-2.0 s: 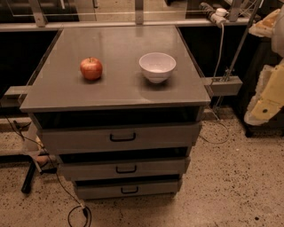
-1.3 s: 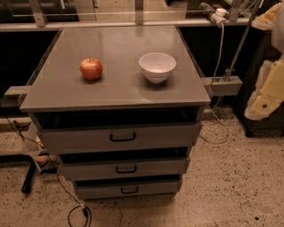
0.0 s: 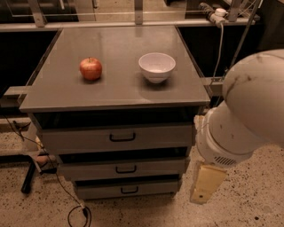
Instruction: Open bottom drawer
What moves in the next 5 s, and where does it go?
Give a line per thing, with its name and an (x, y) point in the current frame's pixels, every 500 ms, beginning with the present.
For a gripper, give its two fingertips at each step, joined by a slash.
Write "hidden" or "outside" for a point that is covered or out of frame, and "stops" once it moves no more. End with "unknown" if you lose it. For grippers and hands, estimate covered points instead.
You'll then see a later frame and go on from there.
robot gripper: (194, 202)/(196, 117) (188, 207)/(191, 123) (168, 219)/(176, 151) (153, 225)/(164, 173) (148, 225)/(160, 177) (144, 225)/(158, 179) (142, 223)/(158, 176) (140, 223)/(157, 178) (136, 224)/(153, 181) (133, 225)/(149, 184) (132, 223)/(149, 186)

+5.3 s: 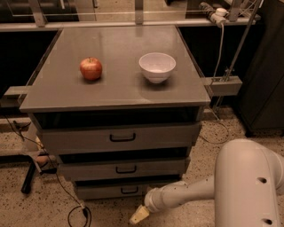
robot gripper: (131, 223)/(149, 187) (132, 217)/(151, 183) (132, 211)/(152, 180) (133, 209)/(152, 178) (134, 208)/(152, 177) (133, 208)/(150, 177) (132, 209)/(150, 178) (132, 211)/(149, 179) (132, 214)/(150, 181) stops

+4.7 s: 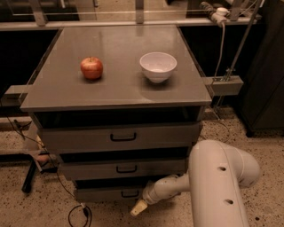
robot gripper: (132, 215)/(150, 181) (133, 217)/(150, 184) (133, 220)/(150, 187) (133, 223)/(150, 190) (133, 225)/(150, 194) (133, 224)/(150, 188) (132, 223)/(148, 186) (132, 223)/(148, 186) (133, 223)/(148, 185) (133, 218)/(147, 182) (132, 215)/(146, 180)

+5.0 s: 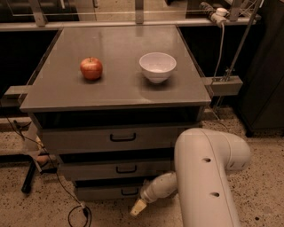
robot gripper: (132, 215)/(146, 180) (132, 215)/(145, 180) (132, 215)/(145, 180) (132, 215)/(144, 180) (131, 215)/(144, 180) (130, 215)/(143, 180) (130, 215)/(142, 180) (130, 216)/(143, 181) (131, 212)/(142, 184) (132, 206)/(140, 187) (134, 201)/(139, 190)

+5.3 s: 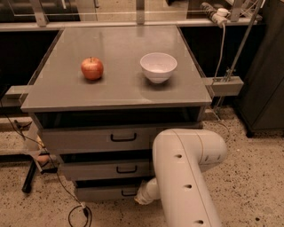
gray drawer with black handle: (129, 189) (129, 192) (129, 194) (129, 195) (129, 194) (129, 194) (129, 194) (129, 194) (129, 195) stops
robot gripper: (135, 199)/(138, 192) (135, 200)/(138, 193) (135, 201)/(138, 195) (135, 200)/(138, 195) (135, 199)/(138, 194) (135, 199)/(138, 194) (135, 200)/(138, 194) (135, 200)/(137, 194) (134, 200)/(136, 195) (134, 210)/(137, 204) (133, 213)/(136, 206)

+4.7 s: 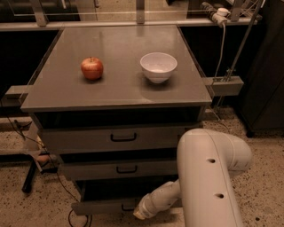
gray drawer with black handle: (129, 198) (129, 197) (129, 196) (129, 195) stops
robot gripper: (134, 214)/(137, 207) (133, 213)/(136, 206) (133, 213)/(136, 205) (131, 217)/(138, 202) (128, 225)/(142, 195) (128, 225)/(143, 190) (127, 224)/(142, 187) (127, 222)/(141, 184) (127, 223)/(141, 185) (127, 224)/(141, 186) (127, 225)/(142, 188)

